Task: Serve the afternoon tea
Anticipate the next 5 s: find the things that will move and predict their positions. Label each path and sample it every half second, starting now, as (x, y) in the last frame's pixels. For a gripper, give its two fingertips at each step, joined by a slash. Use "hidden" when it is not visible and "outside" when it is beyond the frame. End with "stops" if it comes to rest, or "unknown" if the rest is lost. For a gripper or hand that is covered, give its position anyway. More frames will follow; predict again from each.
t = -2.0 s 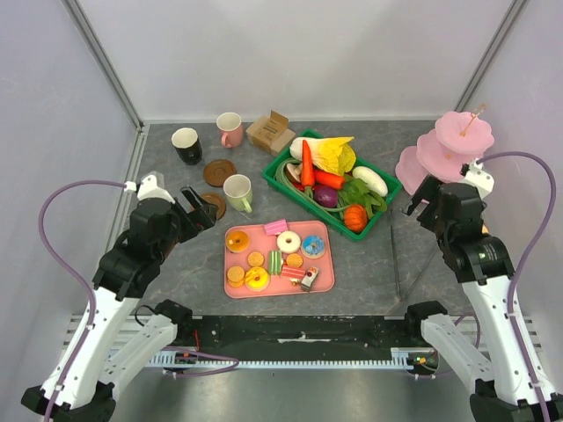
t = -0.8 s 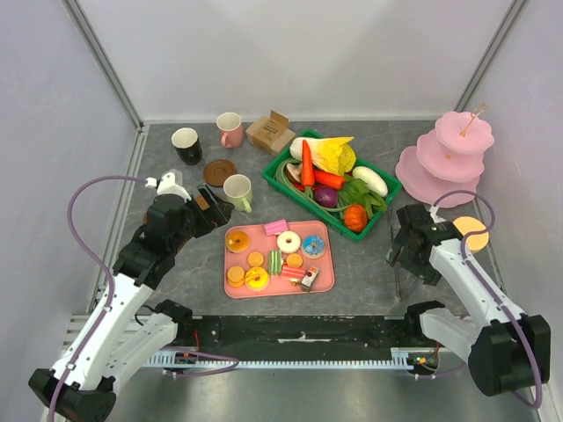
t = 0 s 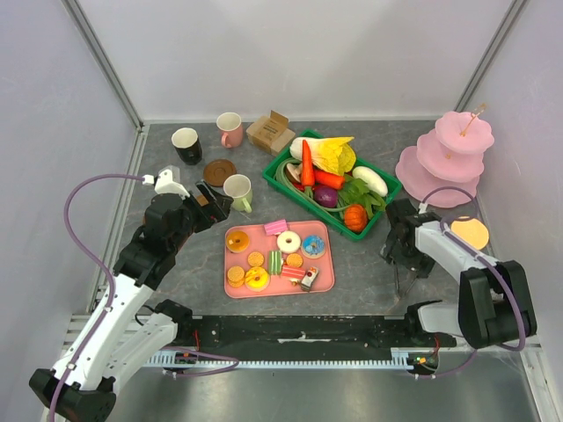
metal tongs: (406, 262) (404, 252) (403, 243) (404, 237) (408, 238) (404, 235) (388, 227) (371, 219) (350, 217) (317, 227) (314, 223)
robot's left gripper: (205, 209)/(230, 198) (206, 208)/(231, 197) (206, 208)/(231, 197) (207, 207)/(232, 196) (205, 206)/(231, 195) (205, 206)/(230, 196) (206, 208)/(231, 199) (208, 212)/(232, 203) (211, 217)/(235, 207) (210, 222)/(235, 212) (203, 225)/(228, 214)
robot's right gripper: (392, 262)/(419, 275) (391, 251)/(416, 267) (395, 244)/(419, 261) (395, 238)/(419, 254) (395, 236)/(418, 251) (403, 246)/(414, 254) (398, 227)/(410, 234) (389, 212)/(402, 214) (363, 234)/(372, 231) (326, 240)/(334, 230) (322, 231)/(324, 217)

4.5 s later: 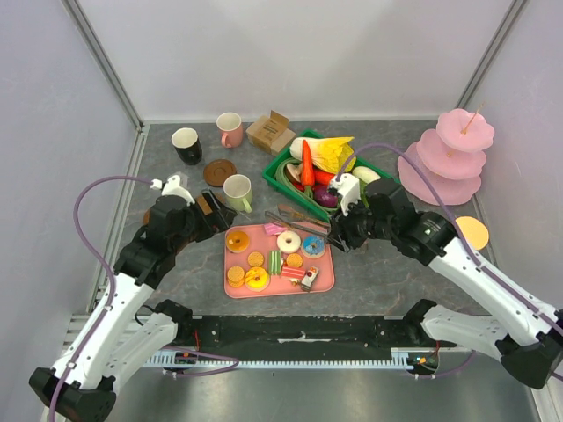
metal tongs: (315, 228) (314, 222) (313, 217) (314, 215) (310, 210) (335, 189) (387, 169) (402, 170) stops
pink cake slice: (275, 227) (275, 227) (275, 227) (275, 227) (269, 219) (302, 173) hidden hidden hidden hidden hidden
robot's right gripper: (326, 239)/(334, 229) (321, 230)/(323, 216) (316, 220)/(316, 207) (316, 217)/(315, 207) (313, 211)/(314, 203) (329, 196)/(333, 190) (410, 170)/(417, 170) (408, 167)/(414, 166) (406, 171)/(412, 170) (408, 175)/(414, 175) (406, 177)/(417, 175)

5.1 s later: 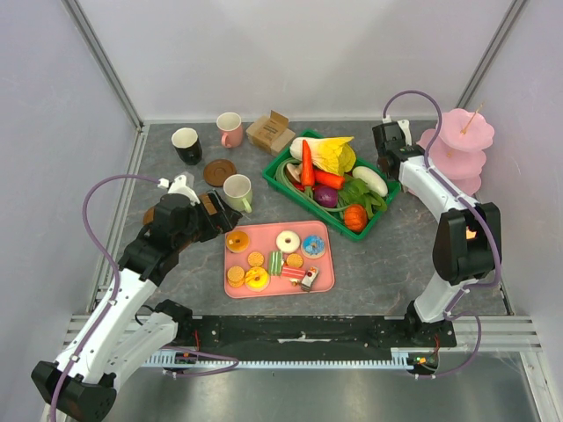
metal tongs: (402, 174) (402, 170) (400, 163) (355, 168) (350, 214) (347, 261) (343, 281) (342, 279) (346, 263) (371, 194) (407, 189)
chocolate cake slice: (309, 279) (309, 279) (309, 279) (309, 279) (309, 279) (309, 279) (309, 279) (313, 277) (313, 256) hidden (426, 169)
robot's right gripper: (405, 177)/(416, 176) (405, 173)/(416, 173) (401, 175)/(412, 175) (359, 171)/(371, 168) (329, 254)/(338, 248) (354, 286)/(366, 281) (347, 290)/(359, 287) (346, 288)/(355, 286) (349, 271)/(356, 269) (375, 206)/(384, 205) (414, 199)/(423, 198)

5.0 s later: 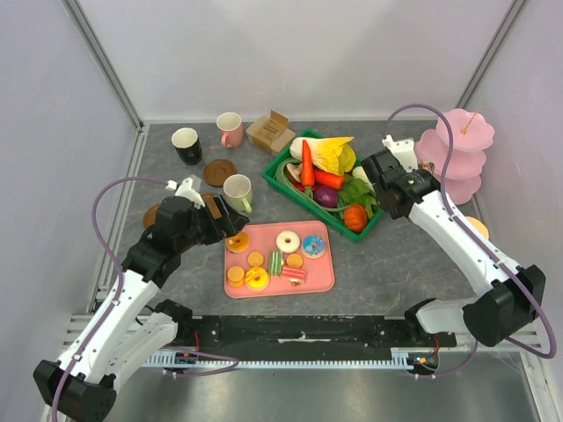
metal tongs: (410, 189) (414, 188) (416, 186) (416, 186) (417, 185) (416, 181) (407, 169) (373, 168) (325, 222) (318, 264) (333, 276)
chocolate cake slice: (426, 169) (423, 163) hidden hidden hidden hidden hidden hidden (432, 182) stops
robot's left gripper: (224, 227)/(247, 219) (226, 226)/(248, 219) (226, 225)/(249, 218) (226, 225)/(249, 218) (226, 225)/(249, 218) (226, 225)/(249, 218) (226, 225)/(249, 218) (224, 228)/(247, 221) (215, 231)/(239, 223) stops
robot's right gripper: (415, 200)/(424, 199) (417, 200)/(425, 199) (411, 196)/(420, 195) (409, 198)/(416, 196) (421, 195)/(430, 192) (415, 193)/(427, 189) (407, 182)/(419, 180) (370, 178)/(381, 174) (325, 233)/(333, 226) (328, 274)/(335, 265) (341, 285)/(349, 277)

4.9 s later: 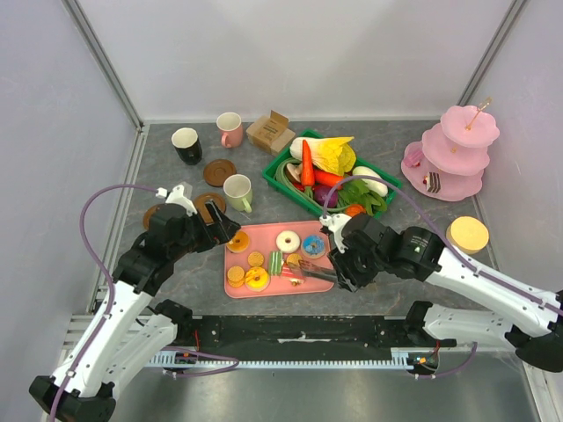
metal tongs: (332, 275) (339, 282) (334, 283) (334, 281) (337, 278) (341, 269) (352, 241) (376, 195) (414, 195) (433, 208) (449, 208)
red striped cake slice: (293, 274) (293, 274) (293, 273) (293, 272) (295, 271) (297, 259) (313, 220) (361, 162) (413, 161) (436, 179) hidden
robot's left gripper: (213, 234)/(238, 225) (216, 235)/(240, 226) (216, 235)/(240, 226) (217, 234)/(241, 226) (217, 234)/(241, 226) (217, 234)/(241, 226) (216, 231)/(240, 223) (220, 227)/(243, 219) (224, 223)/(246, 216) (230, 222)/(252, 215) (231, 221)/(253, 215)
robot's right gripper: (339, 285)/(347, 277) (346, 291)/(355, 283) (341, 293)/(350, 284) (341, 291)/(349, 285) (344, 286)/(351, 282) (347, 280)/(353, 277) (353, 243)/(359, 242) (373, 197)/(380, 197) (419, 203)/(425, 206) (433, 221)/(439, 224) (450, 225)/(456, 229)

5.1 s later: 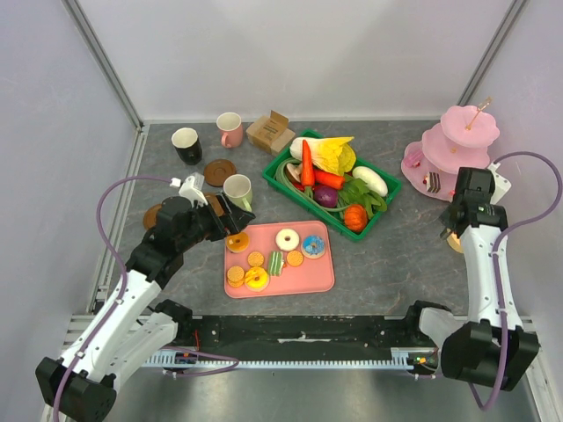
metal tongs: (454, 207) (456, 200) (456, 195) (454, 195) (454, 196) (452, 204) (420, 209) (343, 215) (304, 255) (314, 278) (311, 277)
red striped cake slice: hidden (466, 182) hidden (461, 179) (457, 181) stops
robot's left gripper: (231, 221)/(253, 215) (231, 219)/(252, 214) (232, 221)/(253, 215) (233, 221)/(253, 215) (233, 221)/(253, 216) (233, 221)/(253, 215) (232, 224)/(253, 217) (230, 227)/(251, 219) (225, 231)/(247, 223) stops
robot's right gripper: (452, 223)/(457, 226) (455, 210)/(460, 214) (455, 200)/(459, 203) (451, 200)/(457, 204) (450, 202)/(460, 209) (450, 210)/(461, 218) (420, 218)/(431, 225) (338, 231)/(346, 230) (313, 262)/(322, 261) (321, 286)/(330, 286) (315, 285)/(325, 285)

